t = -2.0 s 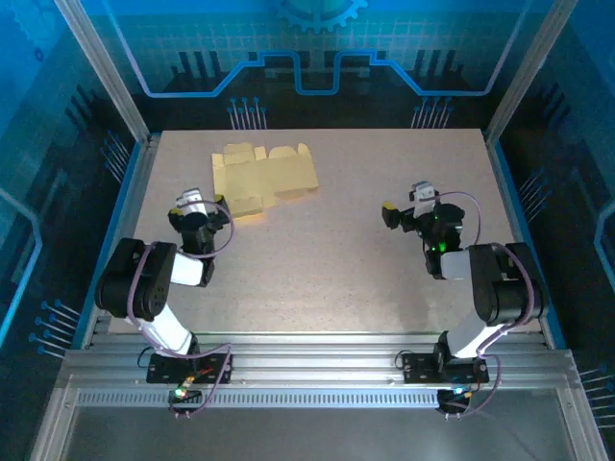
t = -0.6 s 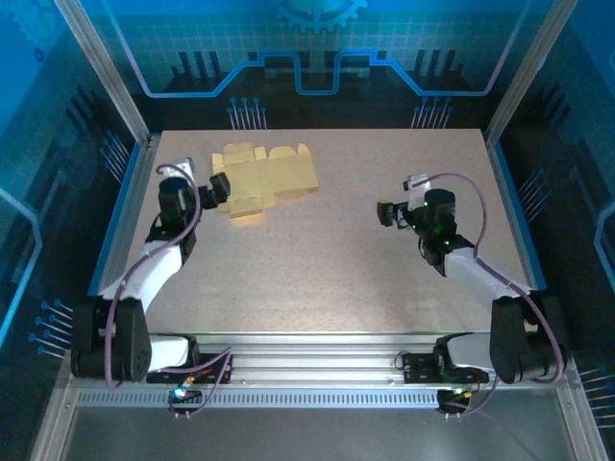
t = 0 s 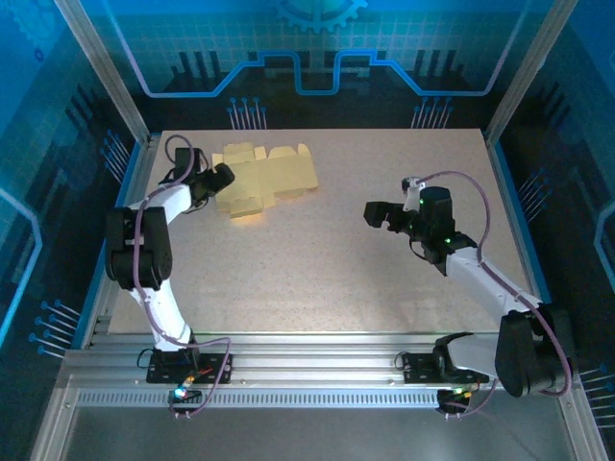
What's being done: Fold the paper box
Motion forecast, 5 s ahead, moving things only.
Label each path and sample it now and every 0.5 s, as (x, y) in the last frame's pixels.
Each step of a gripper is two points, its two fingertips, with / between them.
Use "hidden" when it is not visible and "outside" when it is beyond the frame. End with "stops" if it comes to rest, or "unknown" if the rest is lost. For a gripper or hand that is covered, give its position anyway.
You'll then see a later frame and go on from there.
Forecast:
yellow paper box blank: (262, 179) (263, 179) (256, 183) (248, 188) (250, 186) (256, 183) (257, 184) (256, 184) (256, 184) (255, 186) (284, 201)
robot's left gripper: (206, 193)/(227, 177) (221, 200)/(229, 192) (213, 211)/(226, 197) (198, 215)/(216, 195) (201, 217)/(208, 208) (214, 215)/(214, 215) (236, 226)/(236, 226) (282, 240)/(292, 229) (210, 232)/(232, 209) (205, 242)/(231, 221) (215, 238)/(244, 223)
robot's right gripper: (368, 206)/(395, 208) (363, 210)/(389, 213) (362, 210)/(388, 214) (362, 211)/(388, 214) (358, 212)/(384, 216) (358, 213)/(383, 216) (347, 216)/(372, 220) (324, 214)/(346, 223) (285, 208)/(296, 216) (279, 214)/(279, 214) (314, 209)/(315, 209)

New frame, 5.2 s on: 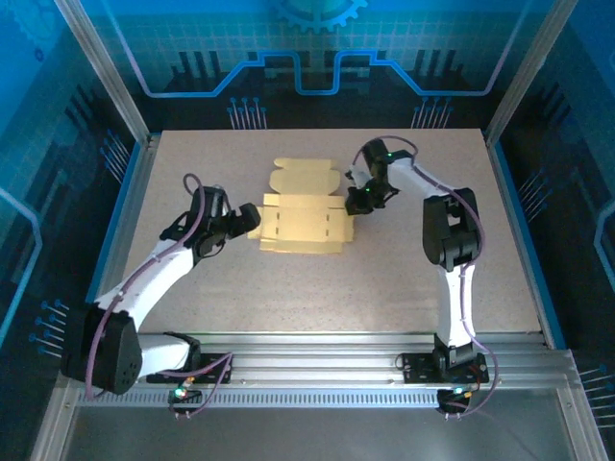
yellow paper box blank: (304, 209) (322, 228) (329, 235) stops
robot's left gripper: (222, 228)/(252, 215) (249, 223)/(277, 214) (296, 204)/(316, 206) (308, 223)/(316, 223) stops
robot's right gripper: (348, 215)/(348, 215) (366, 213)/(382, 208) (378, 240)/(399, 249) (349, 263)/(366, 275) (343, 253)/(355, 262) (339, 249)/(350, 257) (338, 249)/(349, 255) (353, 250)/(367, 258) (336, 241)/(348, 247) (339, 235)/(354, 241) (373, 236)/(383, 242)

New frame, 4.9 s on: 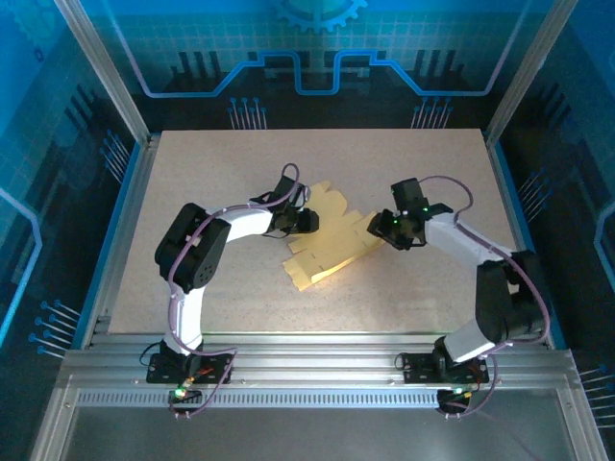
robot's left gripper: (307, 227)/(315, 226) (306, 228)/(315, 227) (306, 229)/(315, 229) (308, 231)/(317, 231) (308, 232)/(316, 232) (307, 231)/(316, 232) (306, 213)/(326, 213) (265, 233)/(292, 223) (284, 245)/(296, 234) (291, 251)/(297, 244) (294, 251)/(298, 248)
robot's right gripper: (373, 230)/(386, 238) (368, 235)/(373, 237) (369, 242)/(370, 242) (370, 247)/(370, 247) (367, 247)/(368, 244) (370, 226)/(394, 208) (378, 244)/(404, 246) (366, 243)/(388, 251) (357, 244)/(378, 254) stops

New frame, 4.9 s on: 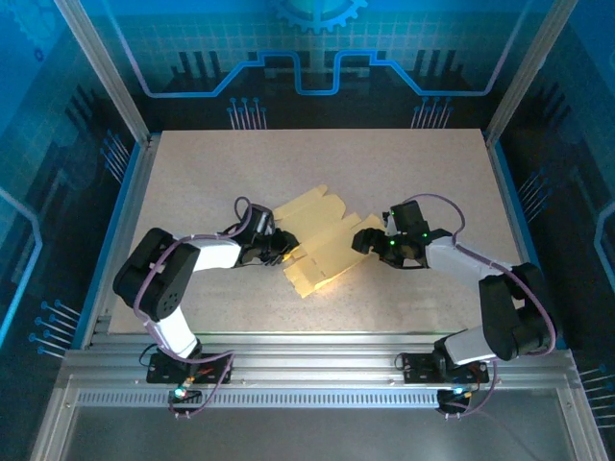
yellow paper box blank: (327, 240) (330, 241) (334, 238) (332, 235) (332, 235) (319, 235) (324, 235) (338, 238) (344, 241) (326, 241) (319, 233)
robot's left gripper: (293, 251)/(297, 246) (298, 246)/(298, 246) (303, 247)/(303, 247) (300, 240)/(300, 240) (299, 240)/(299, 240) (296, 248)/(296, 248) (298, 250)/(300, 250) (308, 261)/(310, 262) (317, 262)/(321, 266) (307, 255)/(327, 273) (245, 247)/(276, 246)
robot's right gripper: (355, 246)/(376, 255) (356, 245)/(377, 255) (361, 242)/(382, 252) (381, 255)/(401, 267) (350, 285)/(368, 289) (334, 254)/(351, 262) (341, 243)/(351, 250) (349, 250)/(356, 254) (352, 249)/(357, 252) stops

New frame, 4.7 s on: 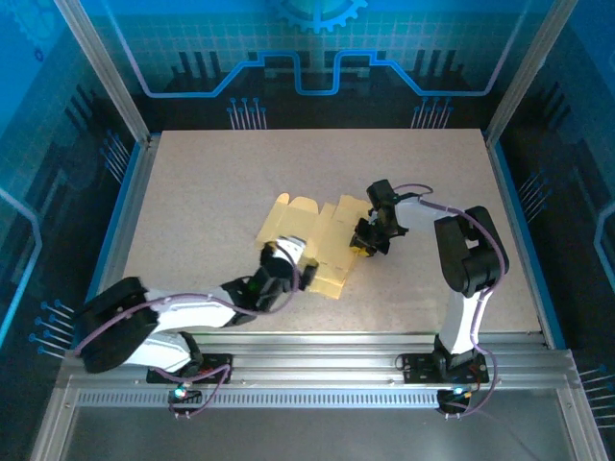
yellow paper box blank: (319, 241) (319, 228) (320, 215) (320, 203) (323, 180) (318, 166) (316, 170) (307, 177) (307, 199) (308, 222) (309, 245)
robot's left gripper: (282, 246)/(311, 260) (239, 255)/(269, 249) (258, 266)/(278, 248) (246, 243)/(260, 220) (265, 219)/(273, 197) (281, 193)/(279, 172) (275, 179)/(274, 173) (270, 182)/(271, 181) (289, 209)/(292, 210) (288, 234)/(292, 235) (284, 247)/(287, 247)
robot's right gripper: (353, 249)/(357, 251) (355, 249)/(356, 249) (353, 236)/(353, 237) (349, 209)/(349, 209) (346, 186)/(346, 186) (347, 178)/(347, 178) (347, 181)/(347, 181) (348, 188)/(348, 189) (339, 213)/(339, 213) (338, 242)/(338, 242) (328, 240)/(344, 244)

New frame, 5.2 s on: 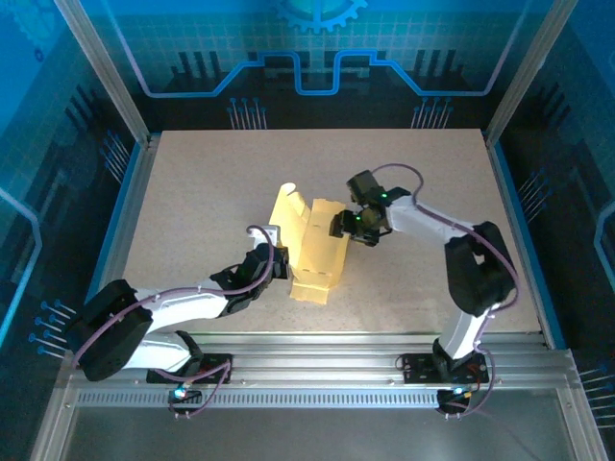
yellow paper box blank: (308, 244) (309, 245) (307, 244) (308, 241) (309, 238) (316, 239) (319, 240) (320, 236) (320, 230) (318, 213) (319, 212)
robot's left gripper: (280, 248)/(283, 248) (278, 249)/(281, 249) (278, 249)/(281, 250) (280, 248)/(282, 249) (285, 245)/(287, 246) (289, 237)/(289, 237) (292, 236)/(293, 237) (295, 238)/(295, 238) (287, 229)/(287, 229) (288, 211)/(288, 211) (291, 210)/(291, 210)
robot's right gripper: (336, 235)/(356, 240) (365, 246)/(366, 247) (338, 241)/(338, 241) (334, 233)/(342, 234) (335, 231)/(341, 231) (352, 230)/(360, 230) (354, 227)/(358, 226) (345, 234)/(348, 232) (345, 199)/(353, 200) (339, 197)/(344, 190) (343, 197)/(344, 185)

